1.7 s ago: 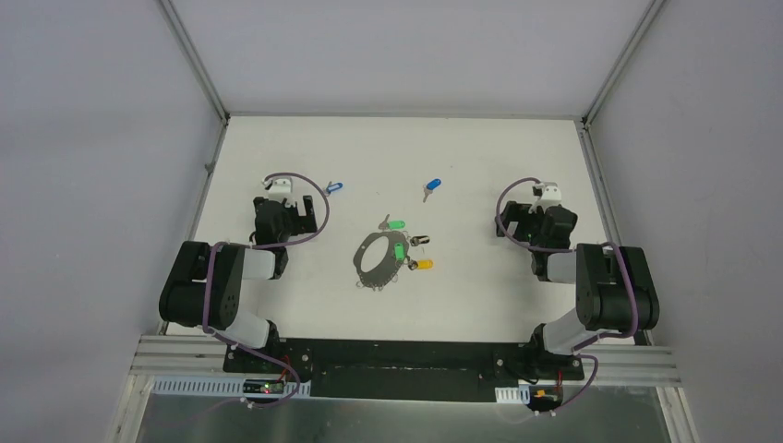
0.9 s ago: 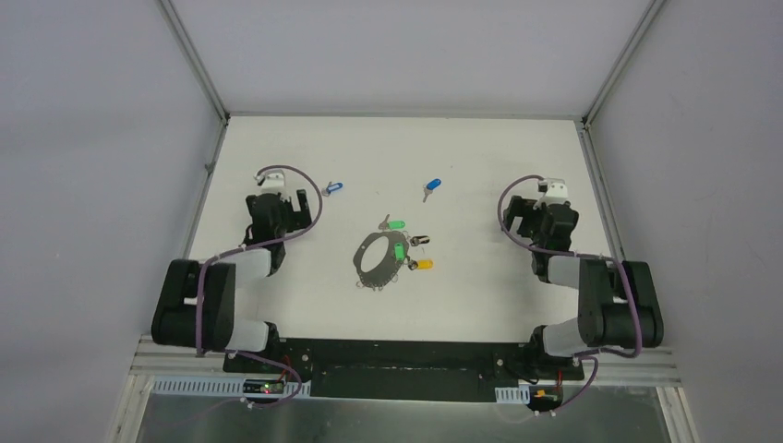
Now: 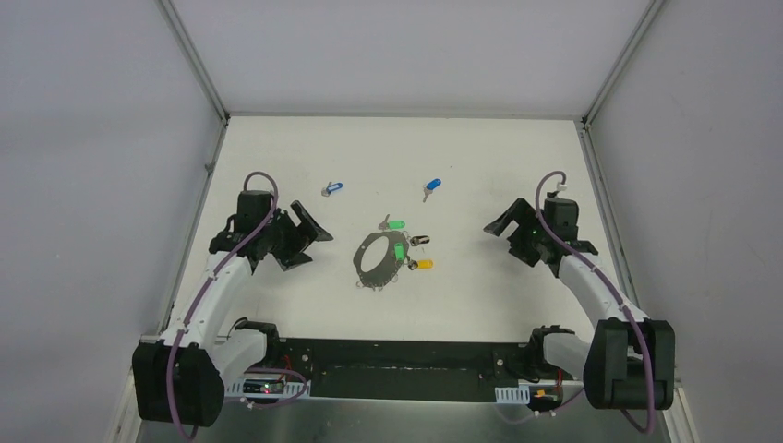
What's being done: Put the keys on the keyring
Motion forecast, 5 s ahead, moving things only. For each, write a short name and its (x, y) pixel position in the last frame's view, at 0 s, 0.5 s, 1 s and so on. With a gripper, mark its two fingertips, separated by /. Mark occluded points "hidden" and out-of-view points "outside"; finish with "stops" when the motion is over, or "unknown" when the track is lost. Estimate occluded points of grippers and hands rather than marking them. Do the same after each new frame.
large metal keyring plate with tagged keys: (384, 257) (384, 257) (384, 257) (384, 257) (389, 257) (394, 257) (395, 257) (395, 257) (396, 256) (403, 254) (416, 256)
robot's left gripper: (310, 257)/(330, 239) (353, 255)/(369, 247) (341, 264)/(362, 262) (346, 266)/(362, 267) (364, 274)/(380, 272) (367, 271)/(384, 268) (357, 266)/(375, 262) (354, 259)/(373, 254) (356, 258)/(375, 254) (357, 254)/(376, 251) (350, 241)/(379, 241)
robot's right gripper: (486, 227)/(508, 248) (433, 255)/(458, 268) (412, 260)/(439, 270) (409, 263)/(435, 273) (412, 274)/(438, 281) (412, 271)/(433, 276) (411, 277)/(418, 280) (409, 274)/(413, 276) (412, 272)/(412, 272) (417, 258)/(417, 258) (425, 235)/(425, 235)

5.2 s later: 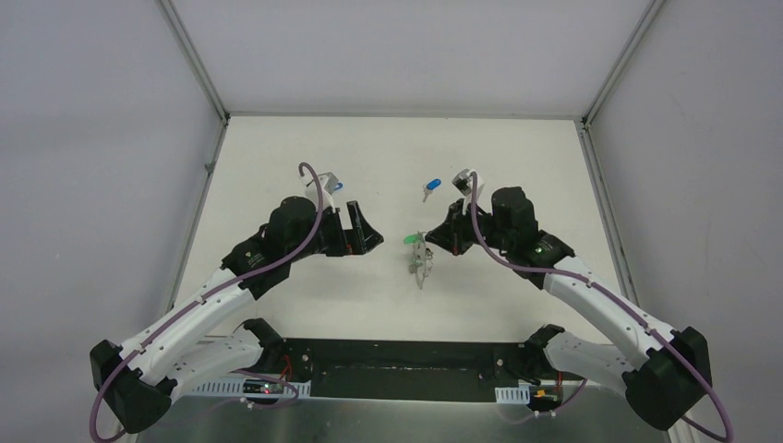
large metal keyring plate with tagged keys: (421, 258) (416, 259) (414, 276) (409, 272) (412, 272) (420, 272) (423, 275) (427, 274) (427, 276) (425, 276) (418, 274)
robot's left gripper: (352, 237)/(380, 239) (375, 231)/(395, 242) (387, 226)/(398, 245) (396, 232)/(403, 251) (398, 233)/(403, 247) (414, 253)/(417, 267) (410, 243)/(415, 255) (418, 242)/(421, 250) (422, 249)/(422, 249) (419, 247)/(419, 247) (411, 249)/(411, 249)
robot's right gripper: (426, 236)/(426, 236) (419, 236)/(419, 236) (418, 250)/(418, 250) (419, 249)/(419, 249) (421, 248)/(421, 248) (421, 244)/(421, 244) (421, 245)/(421, 245) (421, 247)/(421, 247) (421, 248)/(421, 248) (420, 246)/(420, 246) (418, 254)/(422, 234)

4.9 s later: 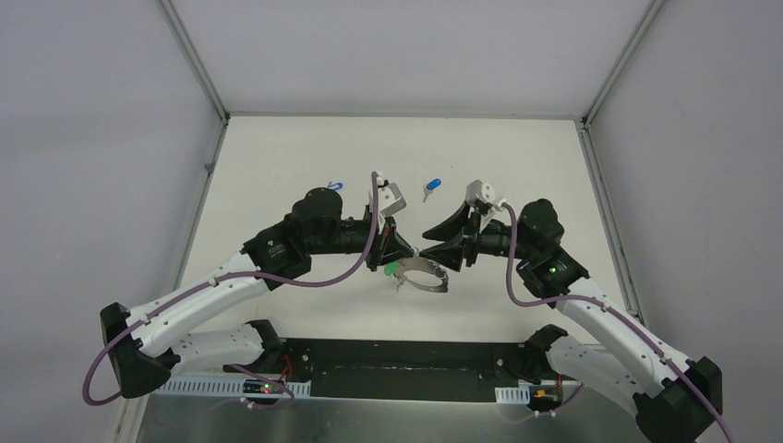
robot's left gripper: (413, 249)/(413, 249) (403, 244)/(403, 244) (399, 244)/(399, 244) (402, 249)/(402, 249) (401, 249)/(401, 249) (402, 246)/(402, 246) (402, 248)/(402, 248) (407, 250)/(407, 250) (402, 252)/(402, 252) (402, 253)/(402, 253) (399, 260)/(399, 260)
robot's right gripper: (419, 252)/(421, 236) (421, 259)/(426, 233) (416, 257)/(418, 237) (405, 270)/(409, 254) (410, 263)/(410, 262) (412, 258)/(413, 257) stops

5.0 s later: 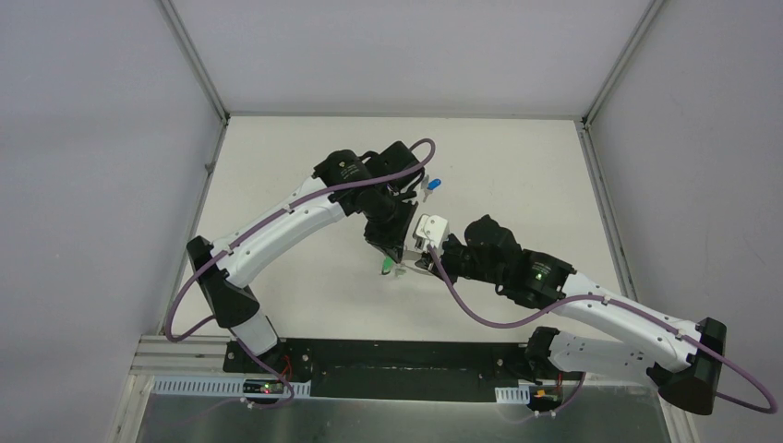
large metal keyring plate with tagged keys: (414, 262) (415, 262) (416, 263) (413, 263) (409, 260) (409, 257) (405, 259) (403, 266) (400, 273) stops
robot's left gripper: (399, 261)/(399, 261) (398, 264)/(398, 264) (383, 251)/(401, 258) (390, 259)/(406, 257) (404, 244)/(414, 238) (393, 240)/(402, 236) (390, 223)/(409, 223) (391, 245)/(409, 244) (400, 256)/(414, 255) (405, 258)/(416, 256) (397, 258)/(410, 256)
robot's right gripper: (417, 259)/(417, 258) (417, 260)/(418, 258) (418, 262)/(419, 260) (413, 260)/(414, 258) (411, 253)/(412, 251) (411, 252)/(412, 251) (411, 257)/(412, 256) (416, 269)/(416, 267) (414, 276)/(414, 274) stops

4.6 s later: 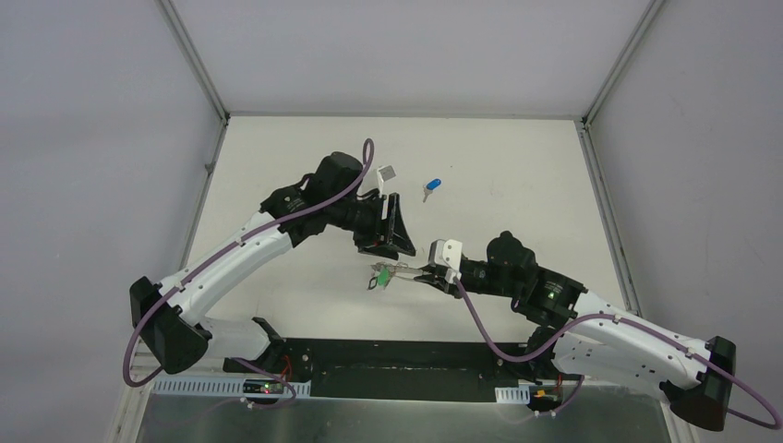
robot's left gripper: (400, 255)/(414, 253) (400, 260)/(410, 258) (404, 258)/(409, 257) (405, 254)/(409, 253) (392, 256)/(405, 254) (394, 261)/(408, 258) (402, 262)/(411, 260) (408, 259)/(409, 259) (406, 257)/(406, 257) (400, 249)/(400, 249) (392, 243)/(392, 243)
robot's right gripper: (414, 275)/(414, 273) (413, 275)/(414, 273) (413, 275)/(414, 273) (413, 274)/(414, 272) (413, 274)/(414, 272) (413, 276)/(414, 274) (413, 275)/(413, 273) (413, 275)/(414, 273) (412, 281)/(415, 266) (407, 274)/(418, 240) (407, 247)/(413, 228)

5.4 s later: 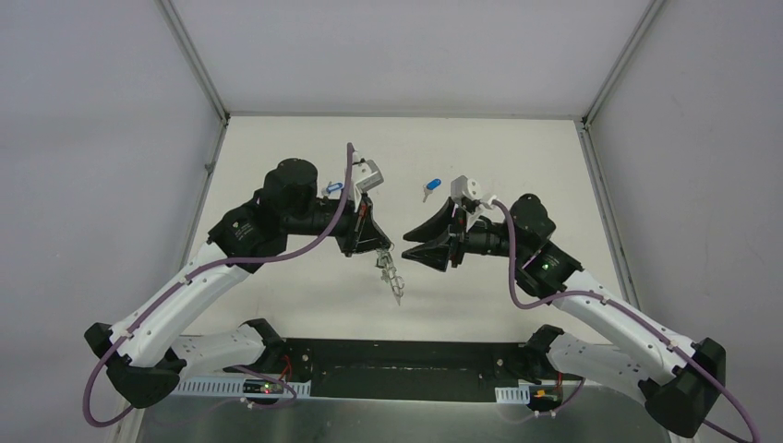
large metal keyring plate with tagged keys: (390, 275) (392, 264) (394, 255) (397, 249) (397, 254) (393, 265) (385, 280) (375, 278) (398, 267) (408, 272) (392, 295)
robot's left gripper: (391, 242)/(391, 242) (391, 229)/(391, 229) (392, 227)/(392, 227) (393, 229)/(393, 229) (395, 240)/(395, 240) (391, 252)/(391, 252) (380, 252)/(380, 252) (375, 247)/(375, 247) (393, 249)/(393, 249) (416, 248)/(416, 248) (397, 273)/(398, 273)
robot's right gripper: (401, 252)/(403, 238) (397, 259)/(404, 233) (390, 259)/(399, 240) (404, 241)/(405, 240) (407, 251)/(408, 250) (405, 269)/(409, 255) (398, 274)/(406, 241) (396, 261)/(402, 235) (416, 253)/(435, 235) (422, 264)/(446, 250) (427, 265)/(453, 257)

